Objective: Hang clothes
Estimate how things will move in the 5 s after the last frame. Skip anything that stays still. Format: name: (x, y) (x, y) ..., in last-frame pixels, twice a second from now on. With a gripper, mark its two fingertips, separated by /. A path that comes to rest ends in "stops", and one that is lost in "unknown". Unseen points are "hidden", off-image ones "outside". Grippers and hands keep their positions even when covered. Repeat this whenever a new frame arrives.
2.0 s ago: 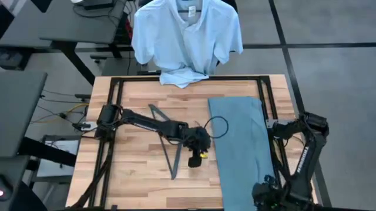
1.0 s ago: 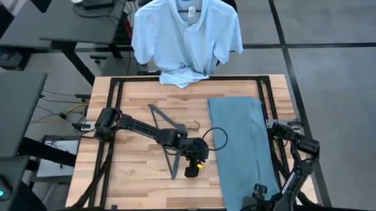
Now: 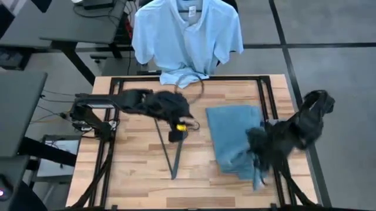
blue trousers: (235, 142) (236, 132) (237, 121) (237, 113) (237, 116) (234, 124) (234, 131) (234, 138) (234, 142) stops
left gripper: (188, 129)/(189, 123) (197, 124)/(197, 118) (205, 119)/(206, 113) (213, 115)/(213, 109) (211, 112)/(211, 106) (193, 114)/(193, 108) (192, 124)/(193, 118) (191, 135)/(192, 129) (188, 140)/(189, 133) (177, 134)/(178, 125) (169, 126)/(171, 118)
right gripper: (247, 154)/(249, 150) (241, 116)/(242, 113) (236, 78)/(235, 75) (231, 47)/(229, 44) (232, 49)/(229, 45) (232, 92)/(228, 85) (231, 133)/(227, 127) (229, 175)/(227, 169) (229, 200)/(227, 194) (228, 197)/(227, 189) (222, 188)/(223, 180)

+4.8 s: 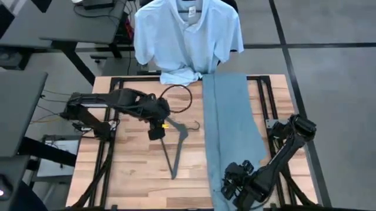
grey clothes hanger: (172, 137) (172, 137) (173, 135) (175, 134) (176, 134) (175, 135) (174, 137) (174, 136) (178, 124) (176, 106) (176, 103)
left gripper: (169, 128)/(170, 118) (170, 124)/(174, 117) (171, 122)/(174, 118) stops
right gripper: (224, 190)/(224, 181) (219, 186)/(220, 178) (216, 186)/(219, 177) (214, 185)/(217, 176) (213, 185)/(216, 175) (213, 184)/(216, 175) (213, 184)/(217, 174) (215, 180)/(218, 171) (219, 164)/(226, 156) (232, 192)/(239, 185) (228, 208)/(235, 201)

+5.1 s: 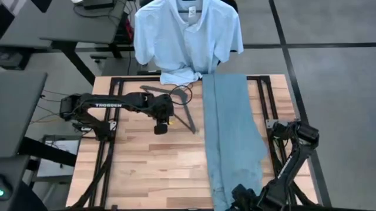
grey clothes hanger: (176, 103) (173, 106) (171, 110) (169, 113) (169, 113) (169, 113) (168, 113) (170, 110) (176, 110) (183, 120) (185, 122)
left gripper: (173, 124)/(174, 115) (173, 122)/(174, 114) (173, 120)/(173, 112) (173, 118)/(173, 110) (167, 106)/(167, 98) (166, 104)/(165, 97) (167, 104)/(166, 101) (167, 100)/(167, 97) (166, 100)/(166, 97) (173, 109)/(172, 105) (175, 109)/(174, 105)
right gripper: (227, 210)/(233, 203) (224, 207)/(229, 200) (220, 204)/(225, 196) (217, 201)/(221, 192) (217, 201)/(221, 192) (217, 201)/(221, 192) (216, 198)/(220, 189) (217, 182)/(224, 175) (216, 139)/(223, 134) (207, 120)/(215, 116) (189, 120)/(196, 115)

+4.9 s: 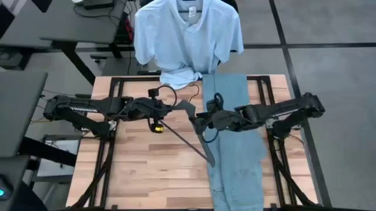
blue trousers: (234, 142) (234, 142) (234, 142) (234, 142) (234, 142) (233, 143) (225, 143) (213, 144) (213, 144) (213, 144) (203, 141)
grey clothes hanger: (184, 122) (185, 121) (193, 121) (229, 114) (248, 85) (252, 81) (254, 80) (253, 82) (253, 84) (253, 86) (253, 87)
left gripper: (175, 109)/(174, 105) (175, 109)/(174, 105) (174, 113)/(173, 108) (178, 115)/(176, 107) (211, 131)/(210, 124) (222, 139)/(221, 134) (220, 149)/(221, 146) (214, 152)/(215, 147) (220, 160)/(221, 153) (218, 167)/(219, 162) (208, 152)/(208, 149)
right gripper: (190, 120)/(196, 114) (186, 118)/(193, 115) (194, 118)/(197, 115) (231, 108)/(234, 105) (258, 83)/(260, 80) (265, 81)/(267, 77) (268, 80)/(270, 76) (266, 82)/(268, 78) (265, 83)/(267, 80) stops

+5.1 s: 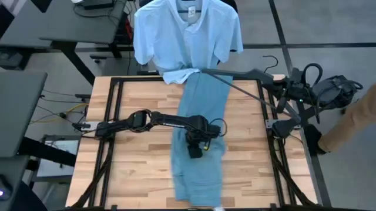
blue trousers: (200, 140) (190, 142) (179, 142) stops
left gripper: (204, 148)/(205, 145) (187, 178)/(189, 175) (166, 194)/(168, 192) (159, 204)/(161, 201) (182, 160)/(185, 154) (196, 102)/(193, 96) (191, 80)/(187, 74) (193, 80)/(189, 74) (192, 80)/(188, 75) (191, 93)/(189, 87) (189, 118)/(189, 113)
right gripper: (264, 86)/(266, 83) (264, 86)/(266, 83) (264, 87)/(266, 83) (264, 87)/(266, 83) (262, 89)/(265, 85) (258, 92)/(260, 89) (263, 84)/(266, 81) (263, 83)/(266, 80) (259, 84)/(262, 81) (256, 86)/(259, 83) (255, 89)/(258, 86)

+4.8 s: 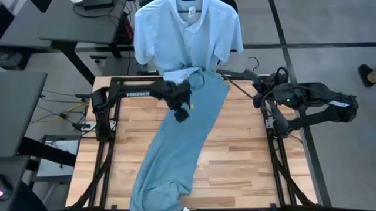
grey clothes hanger: (251, 91) (253, 95) (252, 99) (248, 104) (244, 108) (245, 106) (246, 106) (246, 106) (245, 106) (246, 103) (242, 94)
left gripper: (193, 110)/(192, 104) (184, 132)/(184, 128) (180, 134)/(180, 130) (185, 107)/(183, 102) (189, 85)/(186, 79) (192, 92)/(191, 85) (194, 96)/(194, 89) (195, 96)/(194, 93) (195, 92)/(195, 89) (194, 91)/(193, 88) (191, 90)/(191, 87)
right gripper: (255, 87)/(258, 84) (254, 91)/(257, 88) (253, 95)/(256, 92) (250, 100)/(253, 98) (248, 104)/(251, 102) (249, 102)/(252, 100) (249, 102)/(252, 100) (249, 103)/(252, 100) (249, 103)/(252, 100) (248, 100)/(251, 97) (243, 90)/(246, 88)

